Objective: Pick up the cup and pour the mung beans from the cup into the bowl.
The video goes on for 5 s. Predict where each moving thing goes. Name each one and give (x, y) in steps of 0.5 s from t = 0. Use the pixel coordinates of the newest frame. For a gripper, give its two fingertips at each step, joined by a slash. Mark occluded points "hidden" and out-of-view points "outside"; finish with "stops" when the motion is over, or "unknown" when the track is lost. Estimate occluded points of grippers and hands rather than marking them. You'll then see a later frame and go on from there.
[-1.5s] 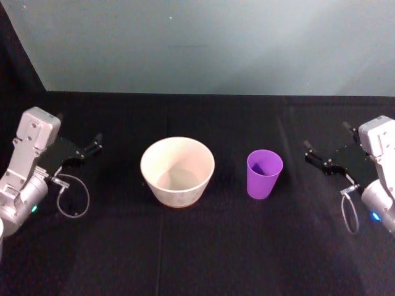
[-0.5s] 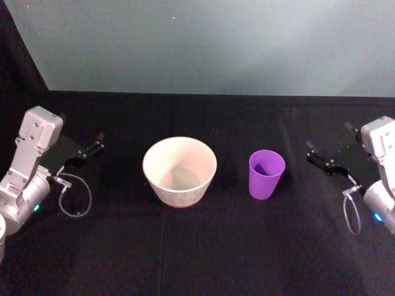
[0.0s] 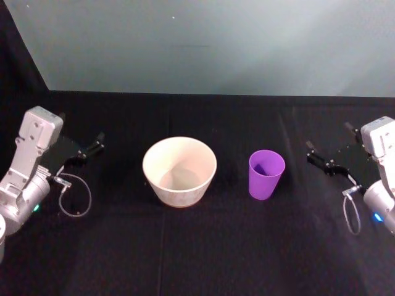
purple plastic cup: (265, 173) (265, 173) (265, 173) (265, 173) (265, 173) (265, 173) (264, 172) (265, 157) (261, 134) stops
robot's right gripper: (306, 144)/(343, 125) (306, 144)/(343, 125) (299, 175)/(332, 152) (265, 191)/(296, 166) (250, 183)/(280, 162) (242, 177)/(273, 158) (244, 173)/(269, 158) (246, 155)/(269, 142) (242, 133)/(267, 119) stops

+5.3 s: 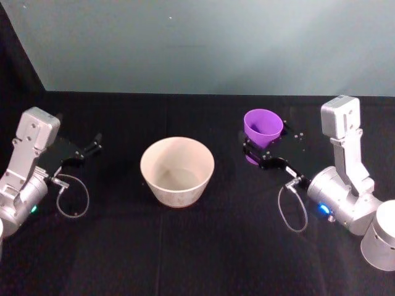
purple plastic cup: (261, 134) (262, 134) (262, 134) (262, 134) (263, 134) (264, 134) (264, 134) (263, 134) (261, 134) (261, 133) (250, 130)
robot's right gripper: (242, 134)/(267, 120) (242, 134)/(267, 120) (242, 134)/(267, 120) (242, 134)/(267, 120) (242, 134)/(267, 120) (242, 134)/(267, 120) (242, 134)/(267, 120) (242, 134)/(267, 120) (242, 134)/(267, 120) (242, 134)/(267, 119) (230, 138)/(253, 116)

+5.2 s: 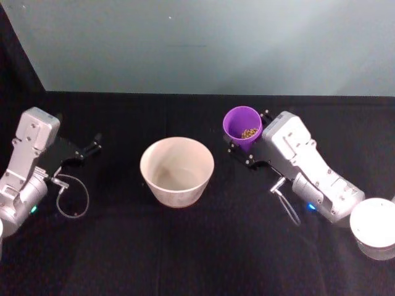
purple plastic cup: (243, 129) (226, 125) (209, 126) (202, 128) (201, 131) (200, 133) (199, 134) (198, 135) stops
mung beans: (249, 136) (235, 130) hidden hidden hidden (192, 144) (189, 146) (186, 151) (183, 158) (180, 168) (178, 174)
robot's right gripper: (227, 137)/(249, 113) (213, 134)/(231, 106) (196, 137)/(207, 108) (192, 140)/(194, 111) (190, 144)/(188, 116) (187, 147)/(181, 121) (187, 147)/(179, 122) stops

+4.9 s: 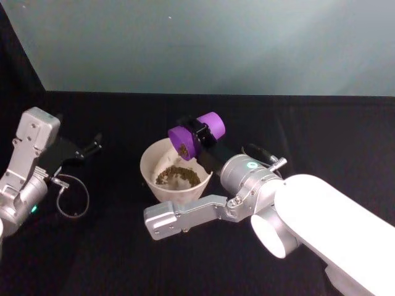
purple plastic cup: (196, 135) (194, 136) (193, 135) (192, 136) (191, 136) (191, 137) (189, 138) (190, 136) (195, 126) (211, 109) (229, 82)
robot's right gripper: (190, 148)/(179, 123) (189, 148)/(179, 124) (188, 147)/(176, 124) (188, 147)/(176, 124) (189, 148)/(176, 126) (190, 149)/(171, 132) (191, 147)/(169, 134) (194, 145)/(170, 136) (194, 139)/(172, 127) (197, 119)/(196, 91) (212, 87)/(233, 58)

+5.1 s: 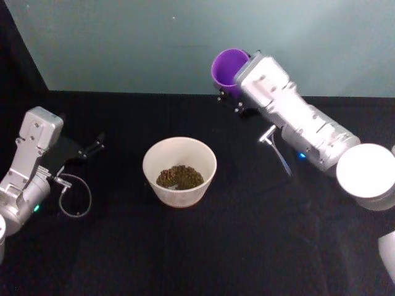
purple plastic cup: (233, 76) (248, 104) (255, 127) (254, 133) (258, 130) (260, 131) (259, 140) (256, 150) (254, 156) stops
robot's right gripper: (216, 83)/(240, 55) (232, 102)/(257, 86) (236, 130)/(260, 118) (237, 135)/(261, 123) (240, 130)/(264, 118) (242, 127)/(266, 114) (240, 148)/(262, 135) (236, 155)/(258, 142) (236, 155)/(258, 141) (234, 157)/(263, 139) (236, 138)/(269, 120)

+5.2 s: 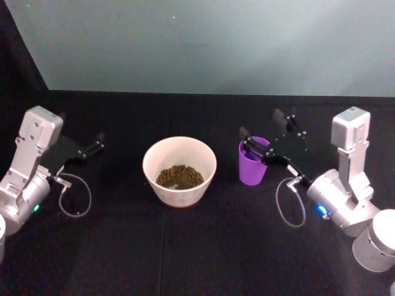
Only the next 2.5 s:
robot's right gripper: (241, 130)/(274, 111) (287, 111)/(323, 97) (299, 137)/(334, 122) stops

